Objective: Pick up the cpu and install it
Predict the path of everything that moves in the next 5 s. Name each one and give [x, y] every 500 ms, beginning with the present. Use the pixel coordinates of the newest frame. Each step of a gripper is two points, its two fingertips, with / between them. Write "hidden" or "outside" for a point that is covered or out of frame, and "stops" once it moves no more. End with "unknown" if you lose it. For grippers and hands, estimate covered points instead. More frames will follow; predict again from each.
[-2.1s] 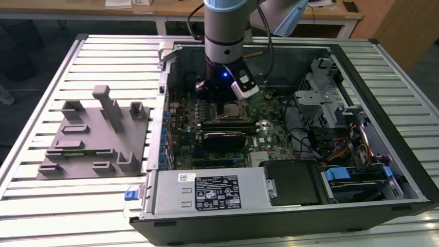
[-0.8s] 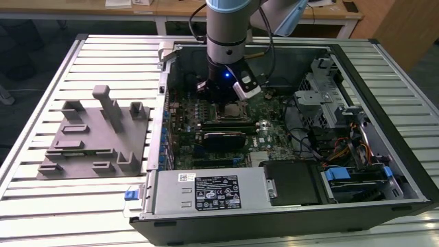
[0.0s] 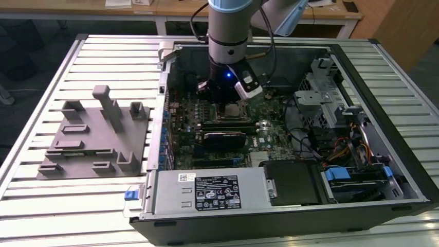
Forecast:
gripper: [223, 111]/[223, 111] [224, 111]/[224, 111] [224, 111]/[224, 111] [224, 109]/[224, 109] [225, 107]/[224, 107] [225, 104]/[225, 104] [226, 101]/[225, 101] [226, 101]/[225, 101] [228, 101]/[228, 101] [232, 101]/[232, 101] [236, 101]/[235, 101]

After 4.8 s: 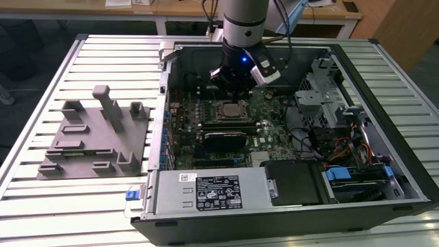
gripper: [235, 101]/[234, 101] [236, 100]/[236, 100] [236, 98]/[236, 98] [236, 98]/[236, 98] [236, 98]/[236, 98] [236, 98]/[236, 98] [236, 98]/[236, 98] [232, 98]/[232, 98] [228, 98]/[227, 98] [223, 98]/[223, 98] [219, 98]/[218, 98]

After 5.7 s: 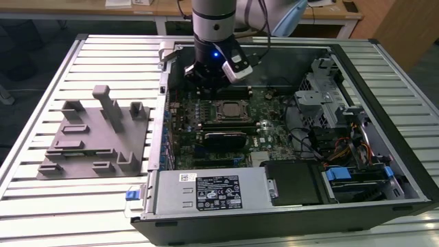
metal CPU socket locking lever: [213, 93] [213, 93] [213, 93] [213, 93] [213, 93] [214, 92] [215, 92] [215, 91] [219, 93] [224, 94] [228, 95]
gripper: [213, 98]/[213, 98] [210, 98]/[209, 98] [207, 96]/[206, 96] [206, 91]/[205, 91] [205, 86]/[205, 86] [205, 84]/[205, 84] [207, 84]/[207, 84] [211, 84]/[211, 84] [216, 84]/[216, 84] stops

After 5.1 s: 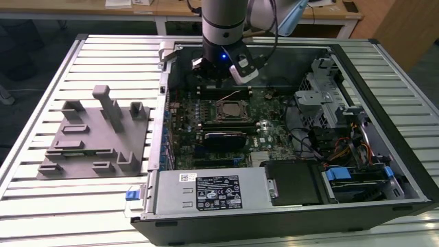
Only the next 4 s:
gripper: [219, 85]/[218, 85] [219, 86]/[219, 86] [220, 87]/[220, 87] [221, 89]/[221, 89] [222, 90]/[222, 90] [223, 90]/[223, 90] stops

